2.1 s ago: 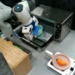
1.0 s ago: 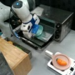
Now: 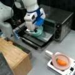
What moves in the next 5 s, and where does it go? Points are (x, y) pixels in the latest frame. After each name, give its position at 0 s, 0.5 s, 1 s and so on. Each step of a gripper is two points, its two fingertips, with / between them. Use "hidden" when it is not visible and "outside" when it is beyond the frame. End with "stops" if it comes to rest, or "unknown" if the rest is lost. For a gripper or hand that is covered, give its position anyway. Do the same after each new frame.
gripper: (37, 32)/(42, 26) (37, 32)/(43, 26) (37, 32)/(43, 26) (37, 32)/(43, 26) (37, 32)/(43, 26) (37, 32)/(43, 26) (37, 32)/(43, 26) (36, 32)/(42, 27) (36, 33)/(42, 28) (37, 34)/(43, 28) (42, 36)/(48, 30)

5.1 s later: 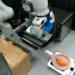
gripper: (44, 36)/(50, 30) (47, 38)/(53, 31) (46, 45)/(53, 39) (52, 51)/(59, 44) (56, 56)/(63, 48) (58, 60)/(64, 52) (58, 62)/(63, 54) (57, 63)/(63, 55) (57, 64)/(63, 56) (58, 64)/(63, 56) (58, 64)/(63, 56)

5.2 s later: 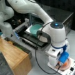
orange toy carrot: (62, 62) (62, 62) (63, 63) (63, 62) (63, 62) (63, 60) (62, 57) (61, 53) (60, 48) (59, 45) (59, 45)
gripper: (58, 64)/(64, 57) (58, 65)/(64, 58) (59, 65)/(64, 58) (61, 63)/(63, 59) (61, 62)/(63, 59) (61, 62)/(63, 59) (60, 58)/(62, 55) (58, 54)/(61, 51) (57, 49)/(60, 46) (56, 45)/(60, 43) (56, 45)/(60, 44)

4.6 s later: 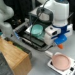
orange toy carrot: (59, 45) (59, 45) (57, 43) (56, 41) (54, 38) (52, 36) (49, 32) (45, 29) (41, 27) (38, 25) (36, 24)
gripper: (56, 45)/(60, 44) (56, 45)/(60, 44) (54, 44)/(59, 43) (53, 40)/(58, 42) (52, 37)/(56, 39) (50, 35)/(54, 37) (47, 31)/(51, 33) (43, 28)/(46, 30) (39, 26)/(42, 27) (36, 25)/(39, 26) (35, 23)/(38, 24)

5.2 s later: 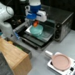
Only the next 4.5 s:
orange toy carrot: (36, 24) (34, 24) (34, 30) (35, 32) (35, 32) stops
gripper: (35, 23)/(38, 24) (32, 24)/(35, 25) (31, 24)/(34, 25) (29, 24)/(35, 25) (29, 23)/(36, 25) (29, 24)/(37, 25) (28, 25)/(37, 24) (28, 27)/(37, 24) (31, 30)/(40, 26) (32, 31)/(39, 26)

